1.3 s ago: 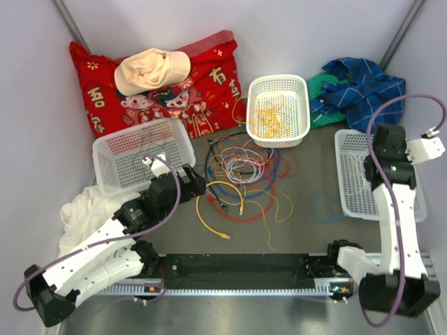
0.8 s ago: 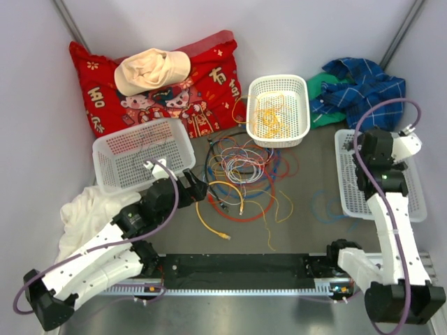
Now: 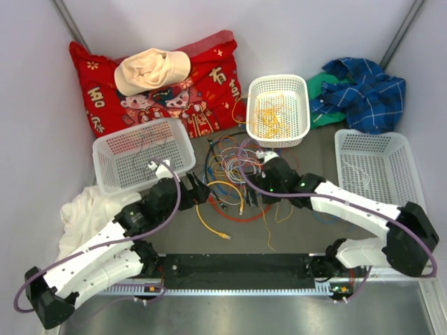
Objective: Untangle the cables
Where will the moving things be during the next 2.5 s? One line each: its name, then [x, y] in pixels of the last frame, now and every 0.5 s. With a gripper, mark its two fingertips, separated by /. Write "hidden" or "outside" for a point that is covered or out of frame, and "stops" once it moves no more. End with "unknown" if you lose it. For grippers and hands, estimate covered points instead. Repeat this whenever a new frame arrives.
thin yellow wire: [271, 211] [264, 173] [265, 148] [289, 180] [277, 112] [270, 113]
robot's left gripper: [190, 195]/[210, 189] [186, 197]/[206, 190] [184, 178]/[203, 172] [192, 163]/[209, 161] [189, 180]/[204, 178] [187, 186]/[203, 184]
robot's right gripper: [248, 201]/[270, 194] [259, 199]/[259, 199] [278, 138]/[278, 138] [273, 142]/[273, 142] [286, 78]/[286, 78] [268, 85]/[288, 92]

